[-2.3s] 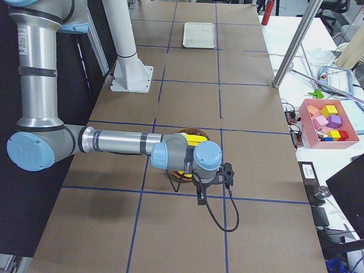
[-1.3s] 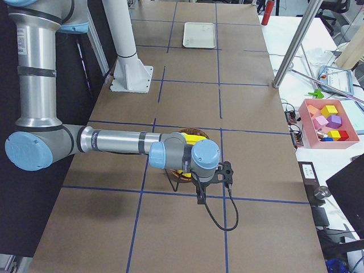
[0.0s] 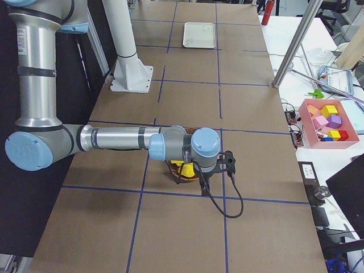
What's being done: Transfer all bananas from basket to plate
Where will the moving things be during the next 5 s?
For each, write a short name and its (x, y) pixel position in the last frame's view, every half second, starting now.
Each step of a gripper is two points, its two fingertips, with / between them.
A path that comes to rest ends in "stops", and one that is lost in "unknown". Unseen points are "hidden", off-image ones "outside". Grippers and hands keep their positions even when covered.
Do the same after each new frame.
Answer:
small yellow banana: hidden hidden (189, 138) (189, 138) (189, 138) (189, 138) (190, 137) (191, 127) (193, 116) (196, 100) (199, 77)
robot's left gripper: outside outside outside outside outside outside outside outside outside outside/(212, 3) (216, 21)/(219, 23)
robot's right gripper: (202, 170)/(204, 191) (207, 156)/(211, 176) (202, 132)/(203, 150) (192, 124)/(193, 140) (185, 126)/(185, 140) (180, 129)/(181, 142) (180, 131)/(180, 143) (180, 134)/(180, 139) (180, 122)/(180, 127) (196, 91)/(196, 97) (199, 65)/(199, 70)

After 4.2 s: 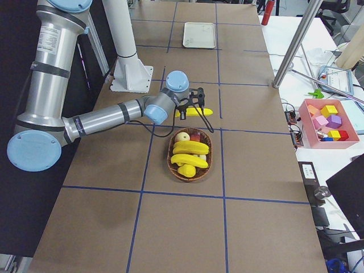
small yellow banana: (194, 112) (197, 90) (201, 68) (202, 55) (201, 53) (201, 53) (201, 53) (201, 53) (204, 48) (210, 34) (206, 24)
robot's left gripper: outside (215, 8)/(216, 11) (217, 27)/(221, 26) (214, 38)/(221, 34) (206, 50)/(214, 45) (200, 57)/(207, 53) (201, 58)/(204, 56) (201, 58)/(204, 56) (205, 55)/(207, 54) (213, 36)/(215, 36) (208, 25)/(208, 26)
robot's right gripper: (184, 109)/(184, 115) (201, 79)/(201, 84) (196, 58)/(196, 63) (189, 53)/(190, 58) (189, 52)/(189, 57) (188, 52)/(189, 57) (188, 52)/(189, 57) (188, 50)/(188, 59) (189, 46)/(189, 60) (194, 51)/(194, 65) (202, 68)/(201, 81)

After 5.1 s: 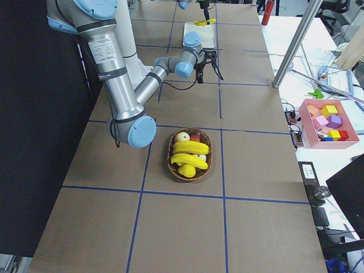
thick yellow banana: (192, 146) (192, 146) (192, 146) (192, 146) (192, 146) (192, 146) (192, 146) (192, 146) (192, 146) (191, 141) (191, 135)
robot's right gripper: (202, 69)/(202, 82) (204, 77)/(204, 90) (205, 87)/(206, 100) (201, 111)/(204, 124) (194, 125)/(197, 139) (190, 136)/(192, 149) (188, 140)/(189, 150) (186, 142)/(187, 151) (185, 143)/(186, 152) (185, 144)/(186, 150) (185, 136)/(186, 142)

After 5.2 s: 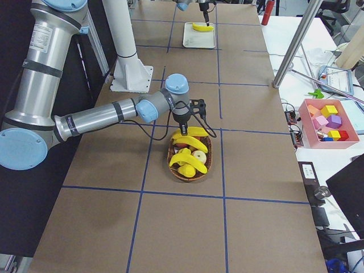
thick yellow banana: (191, 132) (198, 105) (206, 78) (205, 65) (201, 57) (197, 50) (196, 50) (196, 50) (197, 45) (198, 39) (199, 33)
robot's left gripper: (206, 24)/(207, 27) (206, 24)/(207, 27) (209, 26)/(211, 28) (215, 30)/(221, 28) (206, 42)/(213, 37) (199, 49)/(203, 44) (194, 56)/(197, 51) (195, 56)/(196, 55) (197, 56)/(198, 54) (207, 51)/(208, 50) (204, 37)/(206, 38)
robot's right gripper: (185, 129)/(185, 135) (190, 108)/(191, 115) (201, 74)/(202, 80) (197, 53)/(198, 59) (191, 46)/(191, 53) (189, 47)/(189, 53) (187, 47)/(188, 53) (186, 47)/(187, 54) (184, 43)/(185, 57) (183, 44)/(185, 59) (192, 58)/(191, 72)

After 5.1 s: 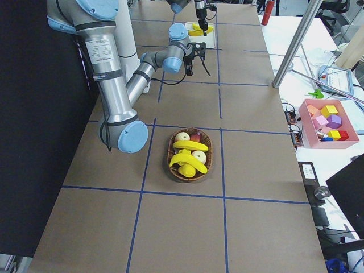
long curved yellow banana: (189, 162) (189, 162) (189, 162) (189, 162) (189, 162) (189, 162) (189, 162) (189, 162) (189, 161) (193, 159) (199, 142)
robot's left gripper: (203, 36)/(204, 37) (201, 31)/(201, 33) (203, 28)/(204, 31) (203, 24)/(204, 31) (202, 21)/(204, 27) (203, 21)/(205, 27) stops
robot's right gripper: (193, 60)/(192, 74) (194, 87)/(196, 100) (194, 101)/(196, 114) (193, 111)/(195, 125) (188, 127)/(190, 140) (185, 143)/(187, 157) (183, 149)/(186, 162) (181, 152)/(184, 165) (181, 155)/(183, 165) (183, 155)/(184, 161) (187, 144)/(188, 151)

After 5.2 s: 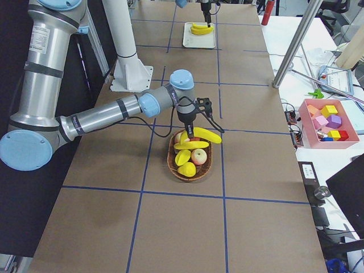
long curved yellow banana: (201, 134) (212, 95) (208, 76) (202, 60) (199, 53) (199, 52) (198, 51) (199, 49) (201, 47) (205, 41) (208, 36)
robot's left gripper: (205, 23)/(208, 28) (209, 26)/(213, 29) (207, 33)/(213, 32) (205, 37)/(211, 34) (204, 45)/(209, 42) (201, 52)/(206, 49) (197, 55)/(201, 53) (199, 55)/(200, 54) (201, 53)/(203, 52) (209, 47)/(211, 47) (207, 35)/(209, 37)
robot's right gripper: (189, 132)/(191, 139) (203, 90)/(204, 97) (199, 67)/(199, 75) (189, 50)/(190, 57) (185, 46)/(186, 53) (185, 44)/(186, 51) (185, 44)/(186, 51) (185, 43)/(186, 51) (185, 38)/(187, 53) (195, 46)/(195, 61) (203, 68)/(202, 81)

